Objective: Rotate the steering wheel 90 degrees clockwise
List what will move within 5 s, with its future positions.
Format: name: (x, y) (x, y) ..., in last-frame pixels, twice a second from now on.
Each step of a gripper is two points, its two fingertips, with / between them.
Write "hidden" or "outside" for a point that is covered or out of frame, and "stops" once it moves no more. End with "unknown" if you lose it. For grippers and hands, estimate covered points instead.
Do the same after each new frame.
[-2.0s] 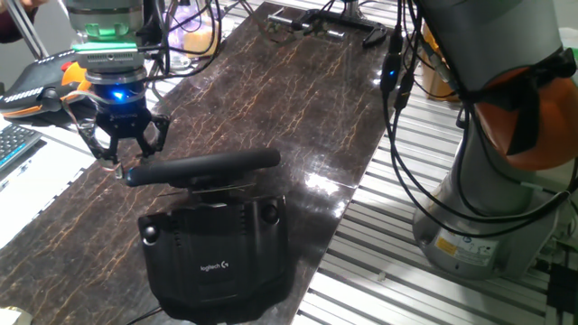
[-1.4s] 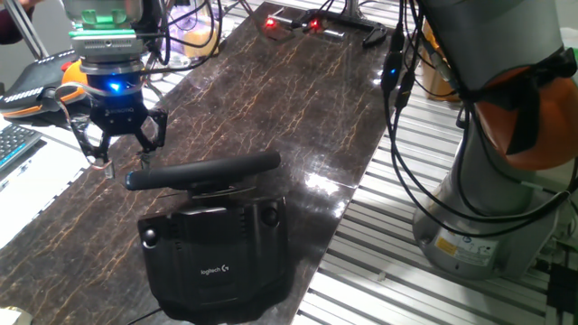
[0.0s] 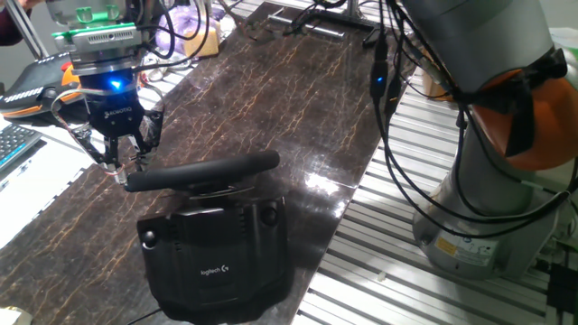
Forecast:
gripper: (125, 180)/(140, 176) (124, 179)/(140, 175) (125, 178)/(140, 174) (126, 177)/(140, 174) (127, 175)/(140, 172) (126, 174)/(142, 172) (111, 175)/(149, 169) (114, 180)/(146, 172) (124, 179)/(139, 175) (128, 176)/(142, 173) (129, 177)/(143, 174)

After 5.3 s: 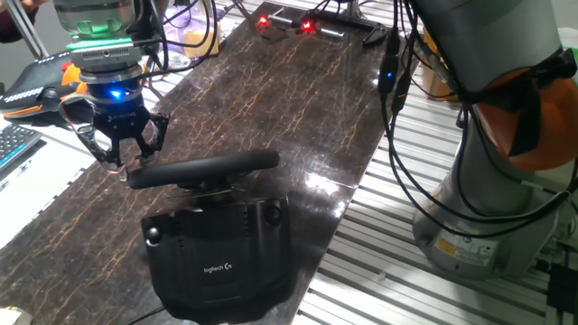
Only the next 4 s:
gripper: (128, 177)/(143, 174) (118, 177)/(150, 171) (112, 166)/(157, 158) (135, 150)/(165, 142) (162, 140)/(170, 138) (170, 138)/(170, 138) stops

